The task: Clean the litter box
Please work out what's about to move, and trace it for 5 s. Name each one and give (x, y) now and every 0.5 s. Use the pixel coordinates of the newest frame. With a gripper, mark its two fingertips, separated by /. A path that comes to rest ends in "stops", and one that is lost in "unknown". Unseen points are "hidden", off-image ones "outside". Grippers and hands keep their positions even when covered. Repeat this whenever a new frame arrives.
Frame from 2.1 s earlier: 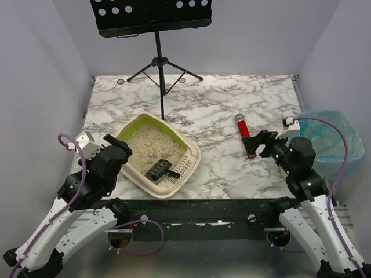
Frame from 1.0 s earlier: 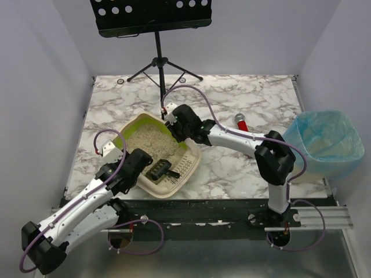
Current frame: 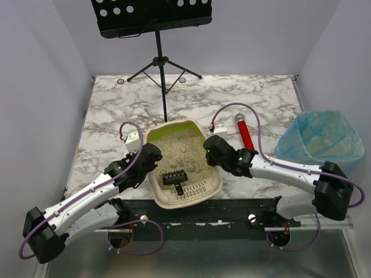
beige and green litter box: (183, 163) (195, 160) (196, 148) (196, 144) stops
black slotted litter scoop: (176, 180) (186, 176) (187, 164) (188, 160) stops
red microphone: (245, 136) (245, 136) (245, 136) (245, 136) (245, 136) (245, 136) (238, 105) (236, 100) (239, 100) stops
bin with blue liner: (319, 145) (319, 145) (319, 145) (319, 145) (319, 145) (319, 145) (319, 145) (319, 145) (319, 145) (316, 148) (296, 141)
beige litter clumps: (181, 158) (195, 155) (197, 144) stops
robot's left gripper: (150, 161)/(152, 160) (163, 153)/(165, 153) (165, 138)/(166, 138) (161, 134)/(180, 132) (147, 138)/(166, 134) (141, 148)/(159, 143) (138, 150)/(156, 144) (137, 151)/(156, 144) (138, 151)/(157, 145) (140, 152)/(159, 147) (141, 152)/(159, 147)
robot's right gripper: (207, 156)/(211, 155) (221, 157)/(225, 157) (214, 145)/(227, 145) (224, 137)/(244, 139) (240, 133)/(260, 136) (241, 138)/(253, 139) (235, 104)/(241, 105) (227, 96)/(239, 102) (260, 87)/(282, 91) (287, 138)/(296, 139) (270, 121)/(270, 121)

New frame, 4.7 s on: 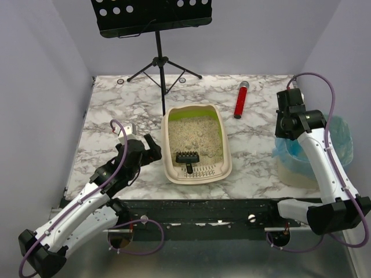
black slotted litter scoop: (188, 160) (188, 160) (188, 160) (188, 160) (188, 160) (188, 160) (187, 160) (200, 142) (201, 131) (197, 124) (196, 123)
bin with blue liner: (313, 151) (285, 134) (263, 123) (256, 122) (257, 119) stops
robot's left gripper: (141, 152)/(159, 147) (141, 152)/(159, 147) (142, 151)/(160, 146) (143, 152)/(161, 147) (142, 153)/(160, 148) (139, 156)/(157, 151) (139, 156)/(157, 150) (153, 148)/(170, 146) (182, 145)/(192, 147) (191, 134)/(197, 132) (196, 128)/(196, 128)
robot's right gripper: (283, 135)/(285, 135) (261, 115)/(261, 115) (240, 108)/(240, 108) (231, 102)/(249, 103) (189, 151)/(209, 141) (180, 169)/(196, 164) (192, 170)/(196, 168) (206, 155)/(211, 155) (215, 150)/(217, 151) (208, 148)/(209, 150) (206, 149)/(206, 151)

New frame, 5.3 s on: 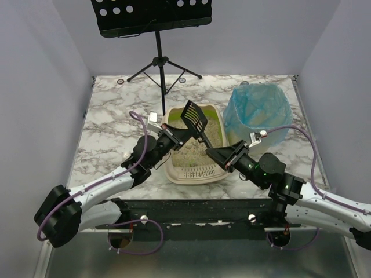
black slotted litter scoop: (197, 123) (187, 130) (182, 135) (182, 137) (184, 138) (197, 143) (215, 146) (212, 141) (215, 142) (213, 138) (204, 132)
robot's left gripper: (194, 128)/(194, 128) (178, 136)/(178, 136) (174, 144)/(174, 144) (176, 145)/(176, 145) (176, 147)/(177, 146) (166, 144)/(182, 136) (155, 142)/(174, 137) (153, 141)/(171, 135) (152, 142)/(170, 136) (157, 144)/(175, 138) (157, 142)/(174, 136)
robot's right gripper: (207, 149)/(207, 152) (205, 153)/(216, 154) (201, 156)/(210, 157) (197, 155)/(203, 156) (199, 156)/(200, 156) (212, 154)/(213, 155) (226, 154)/(228, 155) (213, 141)/(215, 142) (217, 142)/(219, 142) (215, 143)/(216, 144) (204, 138)/(206, 139)

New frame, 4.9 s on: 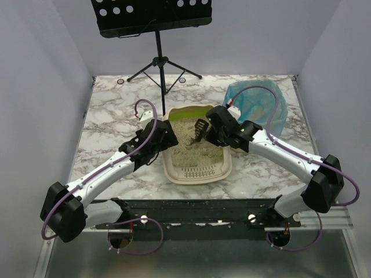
black slotted litter scoop: (203, 131) (208, 136) (214, 147) (213, 152) (206, 147) (197, 141) (188, 134) (187, 129) (190, 129) (191, 130) (194, 131)
bin with blue liner: (254, 114) (253, 112) (254, 111) (254, 111) (256, 109) (259, 108) (261, 107) (263, 106) (265, 107) stops
beige litter clumps: (194, 143) (194, 144) (193, 145) (193, 145) (191, 141) (188, 136) (186, 131) (185, 125) (186, 125) stops
robot's left gripper: (157, 143)/(175, 137) (157, 142)/(175, 136) (157, 141)/(175, 136) (158, 141)/(176, 136) (158, 142)/(176, 137) (158, 147)/(175, 142) (158, 148)/(174, 143) (158, 149)/(174, 144) stops
robot's right gripper: (205, 138)/(207, 139) (211, 142)/(212, 143) (222, 152)/(224, 152) (221, 155)/(223, 156) (207, 159)/(209, 159) (198, 146)/(199, 148) (196, 141)/(197, 143) (195, 138)/(196, 140) (197, 140)/(198, 141) (198, 141)/(199, 143) (202, 143)/(203, 144)

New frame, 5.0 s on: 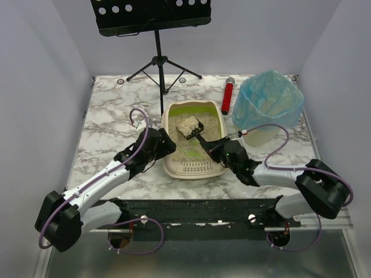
beige and green litter box: (195, 140) (197, 141) (197, 141) (196, 143) (196, 146) (198, 148) stops
black slotted litter scoop: (194, 131) (198, 129) (203, 132) (204, 131) (204, 129) (203, 133) (206, 139) (207, 139) stops
beige litter clumps: (188, 126) (192, 123) (197, 125) (198, 123) (198, 121) (198, 126) (200, 134) (202, 134) (203, 134) (205, 135) (204, 137)
robot's left gripper: (160, 151)/(175, 144) (158, 151)/(174, 145) (161, 153)/(175, 148) (165, 157)/(177, 154) (167, 167)/(177, 164) (172, 173)/(184, 170) (165, 169)/(182, 163) (160, 167)/(177, 161) stops
robot's right gripper: (202, 143)/(203, 144) (207, 142)/(208, 143) (214, 148)/(214, 149) (214, 147)/(214, 148) (216, 148)/(216, 148) (216, 152)/(216, 153) (221, 156)/(221, 157) (218, 159)/(218, 160) (222, 158)/(223, 159) stops

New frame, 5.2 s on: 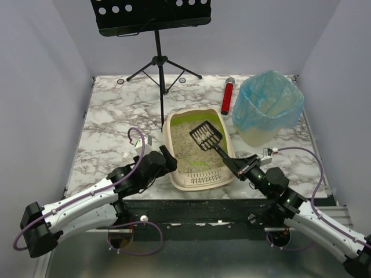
beige and green litter box: (198, 149) (198, 149) (199, 149) (201, 149) (204, 148) (213, 144) stops
black slotted litter scoop: (210, 140) (210, 139) (205, 137) (210, 123) (219, 111) (223, 111) (244, 99) (277, 88) (283, 94) (283, 91) (289, 87)
beige litter clumps: (204, 137) (204, 137) (198, 134) (202, 119) (211, 107) (216, 108) (236, 94) (271, 82) (282, 93) hidden hidden
robot's left gripper: (158, 166)/(175, 160) (157, 166)/(174, 160) (155, 165)/(173, 160) (159, 163)/(177, 158) (175, 163)/(192, 162) (183, 162)/(200, 162) (172, 161)/(189, 159) (169, 164)/(185, 162) (164, 165)/(182, 163) stops
robot's right gripper: (224, 159)/(224, 160) (224, 156)/(225, 157) (219, 157)/(220, 158) (225, 134)/(225, 135) (233, 130)/(234, 132) (237, 130)/(237, 131) (249, 119)/(249, 120) (279, 109)/(280, 111) (278, 110)/(280, 111) (276, 109)/(278, 109) (293, 106)/(296, 106)

